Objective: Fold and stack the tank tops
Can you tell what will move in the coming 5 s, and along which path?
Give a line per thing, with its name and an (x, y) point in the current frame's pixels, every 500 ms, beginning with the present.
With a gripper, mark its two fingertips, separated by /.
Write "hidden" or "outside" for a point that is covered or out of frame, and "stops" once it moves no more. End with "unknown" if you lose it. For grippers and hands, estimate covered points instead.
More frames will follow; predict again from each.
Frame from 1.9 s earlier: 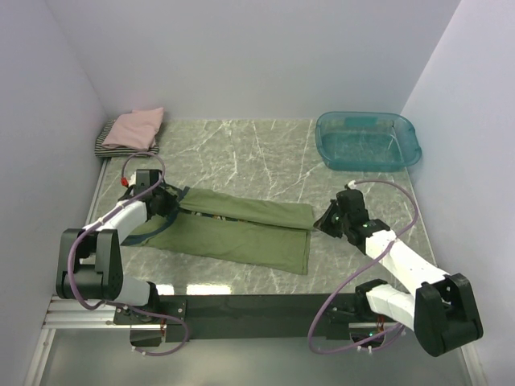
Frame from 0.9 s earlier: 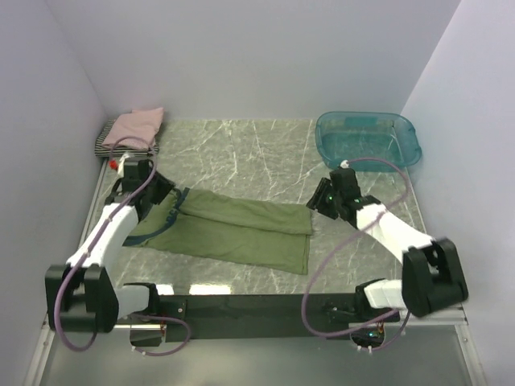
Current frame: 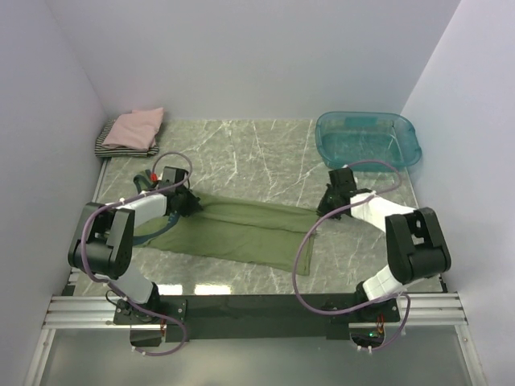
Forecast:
olive green tank top: (224, 228) (253, 223) (257, 219) (257, 213) (256, 207) (256, 209) (257, 211) (253, 213) (247, 213) stops
robot's left gripper: (201, 208)/(201, 208) (236, 198)/(236, 198) (241, 191)/(242, 190) (241, 185)/(243, 184) (251, 172)/(253, 171) (261, 177)/(265, 177) (259, 181)/(264, 180) (257, 181)/(263, 181) (255, 181)/(264, 180) (240, 176)/(254, 173) (210, 151)/(223, 142)
robot's right gripper: (319, 213)/(319, 213) (342, 217)/(344, 219) (333, 205)/(344, 211) (310, 228)/(320, 231) (273, 250)/(283, 253) (242, 253)/(255, 254) (273, 246)/(291, 244) (275, 259)/(290, 256) (245, 269)/(258, 264) (239, 271)/(252, 266) (263, 232)/(279, 230)

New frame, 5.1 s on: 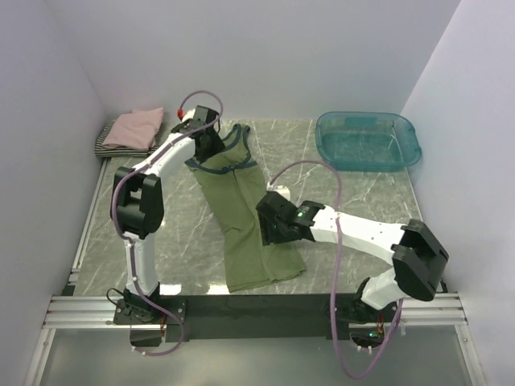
olive green tank top: (245, 211) (242, 211) (233, 212) (233, 212) (233, 212) (233, 212) (233, 212) (232, 215) (232, 219) (231, 201) (230, 189)
robot's left gripper: (206, 160)/(220, 151) (208, 170)/(221, 163) (212, 161)/(228, 156) (201, 146)/(220, 137) (183, 243)/(195, 232) (187, 272)/(200, 259) (193, 289)/(208, 277) (203, 290)/(203, 290) (201, 294)/(201, 294) (200, 247)/(200, 247) (204, 193)/(204, 193)
robot's right gripper: (265, 240)/(280, 237) (255, 267)/(269, 261) (233, 280)/(247, 274) (239, 242)/(257, 239) (274, 268)/(289, 268) (264, 280)/(277, 281) (259, 283)/(271, 285) (269, 286)/(269, 286) (269, 292)/(269, 292) (268, 260)/(268, 260) (255, 201)/(255, 201)

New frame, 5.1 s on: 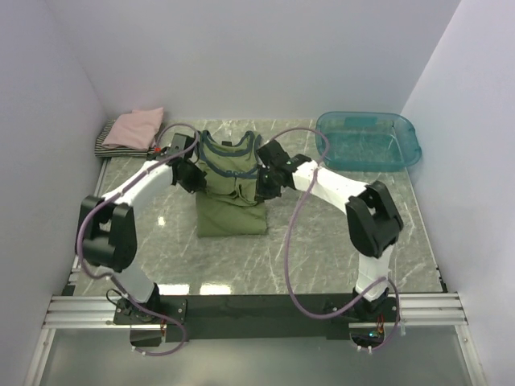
robot's left gripper: (205, 187)/(205, 187) (208, 177)/(208, 177) (197, 173)/(209, 159) (228, 185)/(235, 179) (243, 203)/(247, 201) (245, 207)/(254, 200) (251, 195)/(264, 188) (215, 185)/(227, 177) (209, 224)/(220, 216) (210, 229)/(219, 221) (202, 231)/(215, 221)
robot's right gripper: (256, 199)/(256, 199) (256, 181)/(256, 181) (256, 171)/(268, 174) (242, 162)/(255, 162) (244, 188)/(254, 186) (243, 176)/(253, 175) (246, 169)/(257, 168) (265, 168)/(278, 170) (256, 212)/(267, 213) (259, 209)/(260, 210) (263, 207)/(275, 209)

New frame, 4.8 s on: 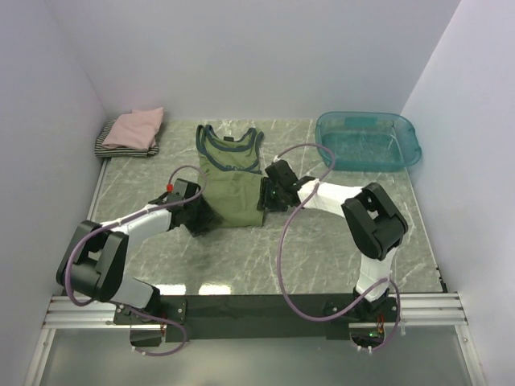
olive green tank top: (230, 179) (230, 179) (230, 179) (230, 179) (233, 194) (243, 220) (246, 225) (246, 225) (246, 224) (248, 220) (249, 219)
robot's left gripper: (209, 230)/(220, 220) (191, 229)/(203, 218) (190, 229)/(203, 219) (195, 220)/(202, 215) (204, 232)/(204, 232) (201, 264)/(204, 262) (206, 223)/(217, 216) (210, 222)/(222, 216) (216, 229)/(227, 223) (224, 253)/(235, 249) (218, 257)/(232, 252)
robot's right gripper: (258, 208)/(269, 209) (253, 216)/(265, 217) (252, 224)/(264, 224) (258, 223)/(259, 223) (265, 230)/(265, 230) (270, 281)/(270, 281) (266, 247)/(276, 245) (250, 220)/(258, 217) (256, 220)/(256, 220) (256, 215)/(256, 215) (257, 209)/(266, 208)

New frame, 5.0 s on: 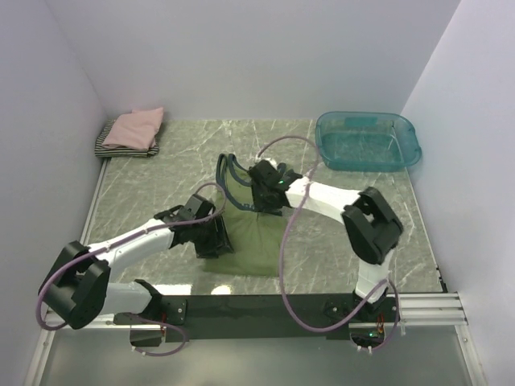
olive green tank top: (249, 219) (249, 219) (249, 219) (249, 219) (249, 219) (249, 219) (249, 219) (249, 221) (248, 233) (250, 216) (251, 198)
robot's left gripper: (218, 256)/(232, 250) (217, 242)/(227, 238) (215, 262)/(227, 257) (209, 258)/(225, 250) (191, 267)/(209, 255) (196, 274)/(211, 263) (209, 268)/(218, 262) (213, 263)/(213, 263) (214, 281)/(214, 281) (221, 230)/(221, 230) (229, 181)/(229, 181)
robot's right gripper: (258, 208)/(268, 206) (255, 246)/(255, 246) (265, 272)/(265, 272) (273, 271)/(273, 271) (277, 270)/(286, 271) (273, 275)/(283, 276) (267, 271)/(276, 273) (274, 269)/(274, 269) (272, 287)/(272, 287) (277, 241)/(277, 241) (278, 201)/(278, 201)

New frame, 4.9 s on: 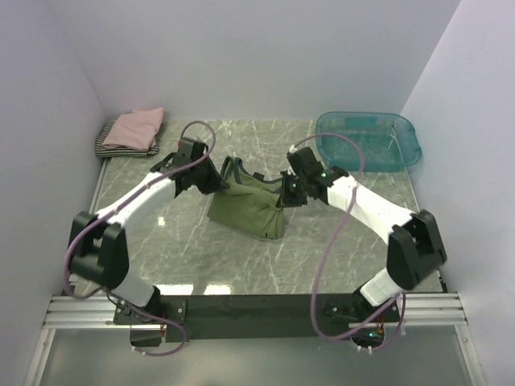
olive green tank top: (250, 202) (254, 173) (255, 163) (255, 163) (255, 163) (255, 163) (256, 165) (257, 165) (258, 165) (262, 166) (266, 165)
robot's left gripper: (227, 186)/(227, 186) (242, 135)/(244, 133) (235, 132)/(244, 121) (215, 154)/(227, 141) (219, 176)/(231, 163) (224, 168)/(229, 164) (226, 167)/(226, 167) (217, 163)/(228, 151) (227, 185)/(238, 170) (237, 188)/(248, 171) (246, 179)/(253, 167)
robot's right gripper: (278, 205)/(278, 205) (279, 161)/(279, 161) (285, 156)/(296, 161) (261, 175)/(273, 176) (261, 190)/(271, 191) (267, 192)/(267, 192) (274, 196)/(274, 196) (273, 164)/(283, 166) (267, 158)/(276, 158) (272, 166)/(281, 166) (273, 166)/(281, 166)

